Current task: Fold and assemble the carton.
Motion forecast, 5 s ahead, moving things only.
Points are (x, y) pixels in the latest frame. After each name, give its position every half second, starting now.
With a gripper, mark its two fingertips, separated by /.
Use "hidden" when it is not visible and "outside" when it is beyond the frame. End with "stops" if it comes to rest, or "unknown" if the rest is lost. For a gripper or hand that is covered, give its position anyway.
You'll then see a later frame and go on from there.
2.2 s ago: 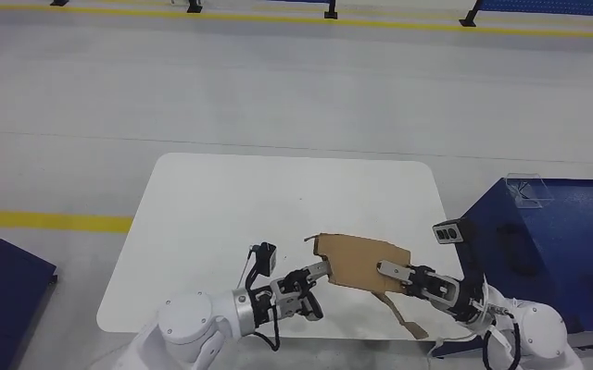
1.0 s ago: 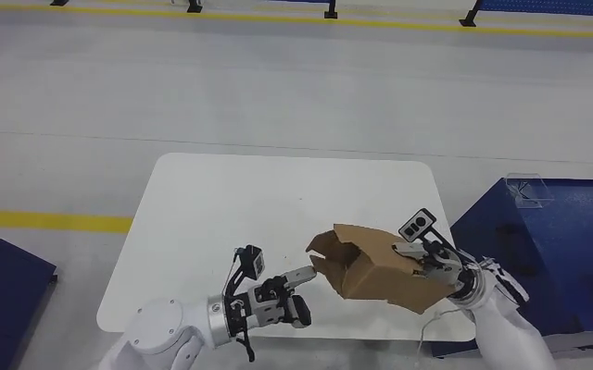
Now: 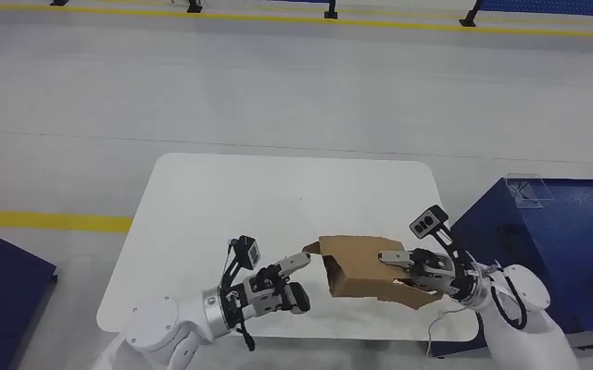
brown cardboard carton: (372, 270) (372, 275) (372, 279) (378, 289) (382, 300) (386, 308) (391, 300) (392, 268) (372, 241) (348, 240) (322, 257)
robot's left gripper: (311, 294)/(307, 253) (317, 308)/(326, 270) (323, 306)/(334, 271) (290, 292)/(283, 253) (314, 319)/(328, 285) (333, 332)/(356, 304) (339, 322)/(357, 295) (312, 288)/(291, 255) stops
robot's right gripper: (377, 255)/(377, 255) (369, 274)/(368, 274) (366, 272)/(366, 272) (386, 272)/(385, 272) (386, 281)/(385, 281) (378, 294)/(378, 295) (390, 281)/(390, 282) (398, 253)/(398, 253) (388, 212)/(388, 212) (363, 267)/(362, 267) (351, 263)/(341, 264)

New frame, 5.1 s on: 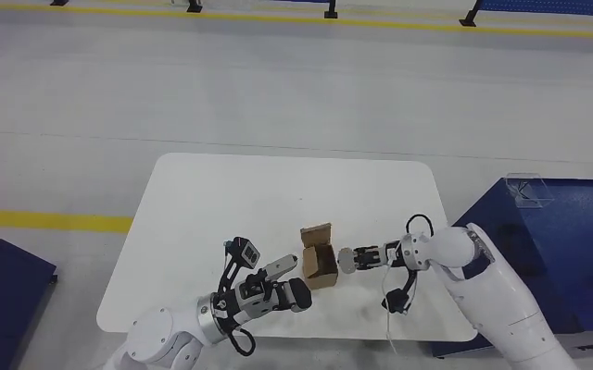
brown cardboard carton: (319, 259) (314, 252) (314, 252) (314, 252) (314, 252) (314, 252) (314, 252) (317, 254) (319, 256) (322, 256) (328, 245)
robot's left gripper: (312, 289)/(291, 255) (312, 289)/(291, 255) (312, 289)/(291, 255) (286, 264)/(313, 238) (272, 270)/(315, 246) (269, 277)/(312, 252) (275, 272)/(316, 249) (285, 229)/(320, 220) (300, 229)/(329, 222) (318, 227)/(318, 227) (315, 223)/(315, 223)
robot's right gripper: (352, 259)/(338, 261) (386, 196)/(370, 226) (378, 195)/(377, 196) (374, 192)/(369, 243) (351, 221)/(376, 255) (324, 247)/(362, 265) (318, 244)/(354, 265) (342, 210)/(362, 246) (360, 202)/(371, 245) (360, 202)/(371, 245) (364, 198)/(370, 243)

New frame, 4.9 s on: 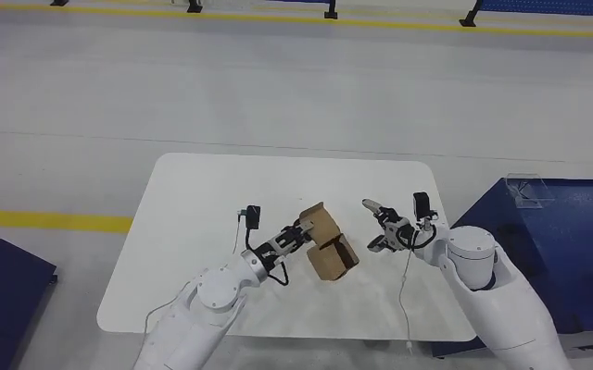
brown cardboard carton: (329, 245) (322, 240) (307, 244) (311, 249) (315, 253) stops
robot's left gripper: (313, 221)/(313, 221) (299, 218)/(299, 218) (286, 230)/(286, 229) (293, 231)/(296, 220) (307, 232)/(316, 223) (317, 236)/(331, 227) (317, 240)/(329, 230) (319, 241)/(331, 231) (323, 243)/(336, 232) stops
robot's right gripper: (364, 198)/(370, 243) (364, 201)/(370, 246) (351, 229)/(372, 268) (351, 237)/(376, 274) (338, 250)/(371, 280) (335, 247)/(366, 278) (339, 244)/(363, 275) (335, 245)/(362, 274) (331, 249)/(362, 275) (333, 244)/(362, 272) (326, 248)/(357, 275)

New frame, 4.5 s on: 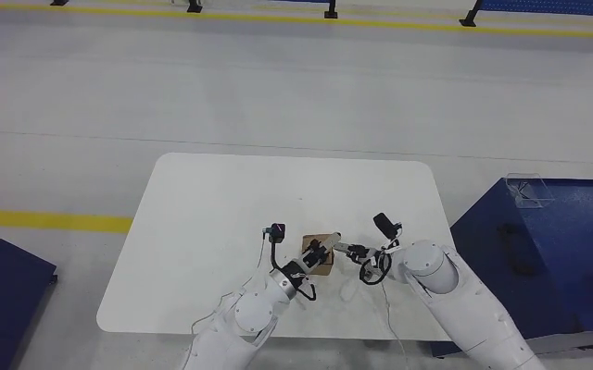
brown cardboard carton: (317, 255) (317, 256) (316, 256) (316, 256) (316, 256) (314, 255) (305, 253) (307, 254) (311, 254) (310, 252) (294, 247)
robot's left gripper: (323, 246)/(340, 234) (320, 247)/(336, 235) (317, 242)/(328, 232) (304, 219)/(322, 236) (302, 223)/(326, 258) (295, 232)/(311, 280) (293, 232)/(310, 279) (297, 236)/(311, 271) (304, 237)/(314, 258) (295, 245)/(309, 250) (267, 210)/(302, 228)
robot's right gripper: (333, 244)/(362, 272) (326, 248)/(357, 275) (325, 251)/(356, 281) (341, 226)/(366, 260) (345, 232)/(374, 263) (327, 240)/(367, 258) (317, 234)/(356, 251) (323, 229)/(361, 249) (349, 202)/(377, 233) (352, 207)/(378, 240) (348, 210)/(375, 242)

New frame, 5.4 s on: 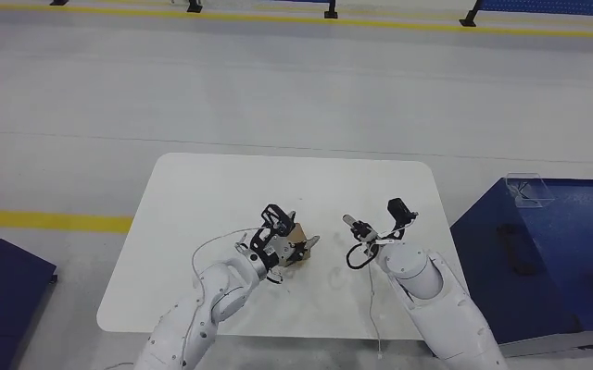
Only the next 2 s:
robot's left gripper: (296, 215)/(322, 241) (312, 233)/(312, 234) stops

